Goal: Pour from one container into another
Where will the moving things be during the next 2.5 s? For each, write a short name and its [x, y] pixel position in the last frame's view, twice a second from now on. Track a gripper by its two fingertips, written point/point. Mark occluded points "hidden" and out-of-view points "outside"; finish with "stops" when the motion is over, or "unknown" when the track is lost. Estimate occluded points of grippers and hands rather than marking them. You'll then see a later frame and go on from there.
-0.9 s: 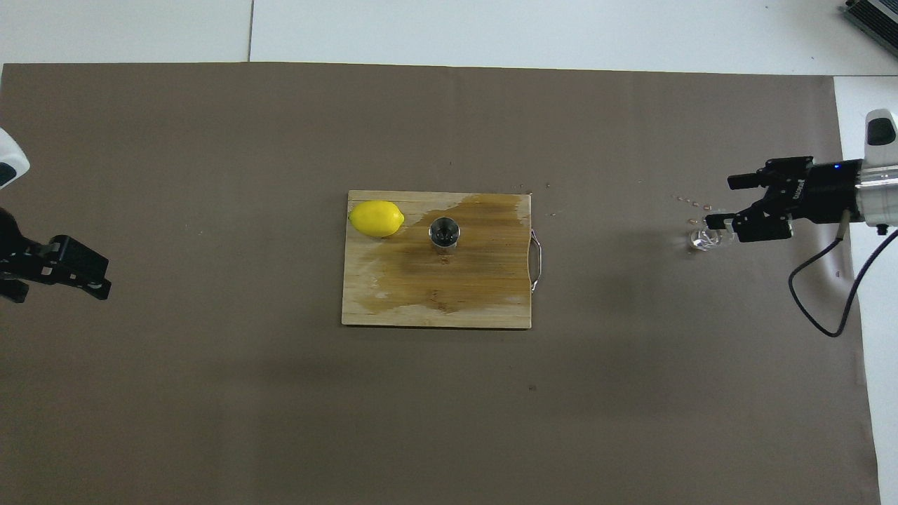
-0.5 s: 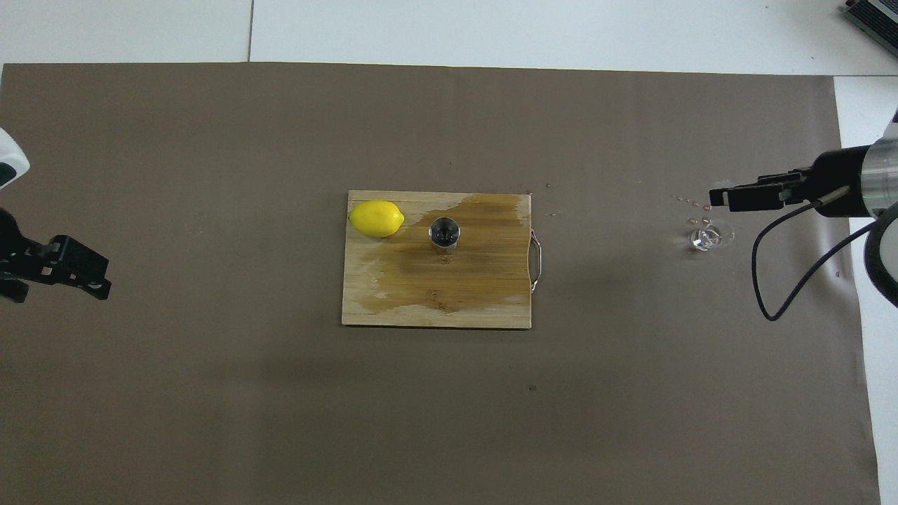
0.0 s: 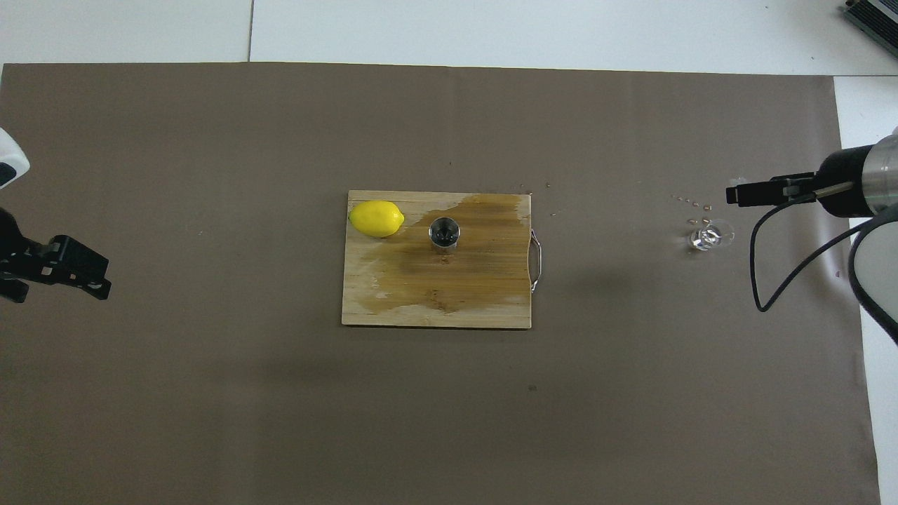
robot's left gripper: [100, 290]/[22, 294] [100, 290]/[22, 294] [100, 290]/[22, 294] [99, 289]/[21, 293] [97, 234]/[20, 237] [94, 211]/[16, 215]
robot's right gripper: [799, 180]/[739, 187] [837, 185]/[767, 192] [895, 194]/[817, 198] outside/[851, 226] outside/[838, 223] outside/[820, 224]

